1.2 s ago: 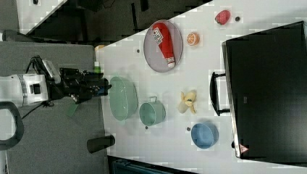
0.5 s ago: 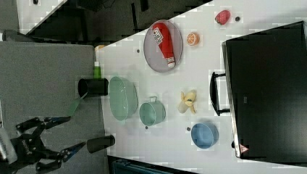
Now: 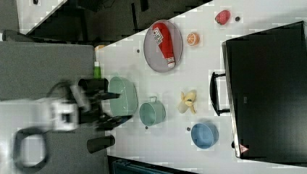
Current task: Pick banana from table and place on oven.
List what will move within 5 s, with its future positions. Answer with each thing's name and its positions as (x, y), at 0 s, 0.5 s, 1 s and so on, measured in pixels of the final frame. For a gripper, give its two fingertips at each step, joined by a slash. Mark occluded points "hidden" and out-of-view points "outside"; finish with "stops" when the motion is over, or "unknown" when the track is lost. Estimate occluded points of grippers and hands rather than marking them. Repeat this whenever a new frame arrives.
peeled plush banana: (188, 101) (188, 101) (188, 101) (187, 101) (183, 96) (178, 91) (155, 90) (120, 86) (165, 86) (251, 90) (259, 89)
black two-finger gripper: (120, 95)/(133, 116) (146, 94)/(158, 112) (168, 95)/(178, 111) (179, 99)/(189, 114) (176, 97)/(185, 108) (172, 95)/(181, 102) (149, 94)/(159, 101) (115, 89)/(127, 98) (157, 92)/(171, 101) (240, 98)/(253, 108) (242, 92)/(260, 106)

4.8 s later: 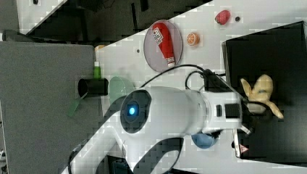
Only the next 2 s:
peeled plush banana: (261, 95) (258, 84) stops
black two-finger gripper: (250, 100)/(267, 109) (219, 89)/(238, 107) (169, 92)/(185, 113) (119, 95)/(133, 119) (85, 98)/(97, 123)

